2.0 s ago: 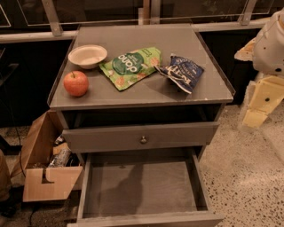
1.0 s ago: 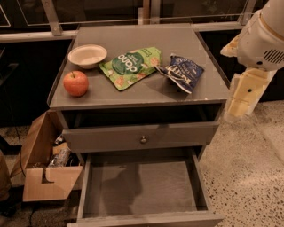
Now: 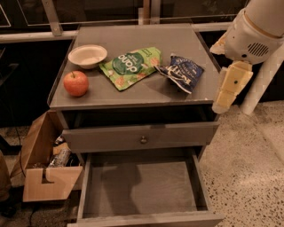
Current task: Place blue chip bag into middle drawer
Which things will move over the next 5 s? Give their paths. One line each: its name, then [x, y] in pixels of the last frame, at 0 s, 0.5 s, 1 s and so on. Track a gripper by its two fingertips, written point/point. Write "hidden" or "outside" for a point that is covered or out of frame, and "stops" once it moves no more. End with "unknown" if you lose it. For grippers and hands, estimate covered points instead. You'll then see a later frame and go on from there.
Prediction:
robot gripper: [218, 110]/[211, 51] [199, 95]/[197, 43] [188, 89]/[189, 42] [183, 86]/[186, 43] [177, 82]/[183, 42] [171, 78]/[180, 42] [167, 76]/[179, 43] [166, 75]/[179, 44] [166, 76]/[179, 45] [165, 80]/[177, 51] [163, 82]/[175, 54]

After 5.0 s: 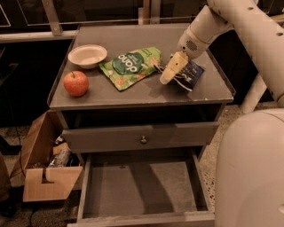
blue chip bag: [182, 72] [182, 72] [182, 73] [182, 74] [182, 72] [184, 72] [186, 71] [198, 71] [201, 70] [213, 82] [217, 86]
robot gripper: [163, 82]/[175, 54] [164, 83]/[176, 57] [165, 81]/[173, 62] [165, 78]/[171, 67] [166, 75]/[169, 70] [168, 73]/[171, 69] [171, 71]/[173, 67] [186, 68]/[187, 64] [188, 67]/[189, 63] [199, 78]/[200, 74] [202, 82]/[203, 78]

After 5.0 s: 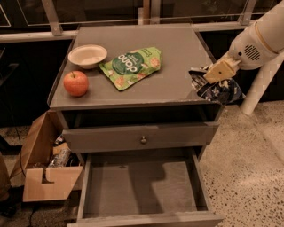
blue chip bag: [217, 86] [228, 93] [241, 106] [244, 122] [246, 132] [242, 157] [241, 166] [232, 184] [214, 200] [210, 202] [199, 204]
robot gripper: [202, 82]/[203, 78] [213, 90]/[214, 85] [225, 102]/[225, 97] [227, 116]/[227, 112] [229, 126]/[229, 121] [225, 151]/[225, 146] [224, 160]/[224, 155] [215, 179]/[215, 174] [200, 196]/[200, 192] [196, 199]/[196, 194] [186, 201]/[186, 196]

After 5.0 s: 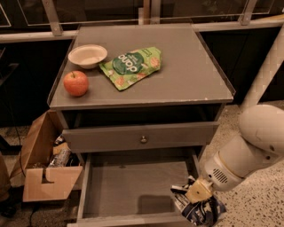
blue chip bag: [199, 204] [188, 203] [175, 202] [164, 200] [162, 200] [157, 201] [155, 199] [156, 196] [156, 193] [156, 192] [154, 191]
robot gripper: [186, 201]/[186, 196] [176, 200]/[176, 196] [163, 199]/[163, 194] [154, 197]/[154, 193] [151, 197]/[151, 193] [147, 198]/[147, 194] [145, 195]/[145, 191] [145, 192]/[146, 188] [147, 189]/[147, 185] [147, 187]/[147, 184] [145, 187]/[145, 183]

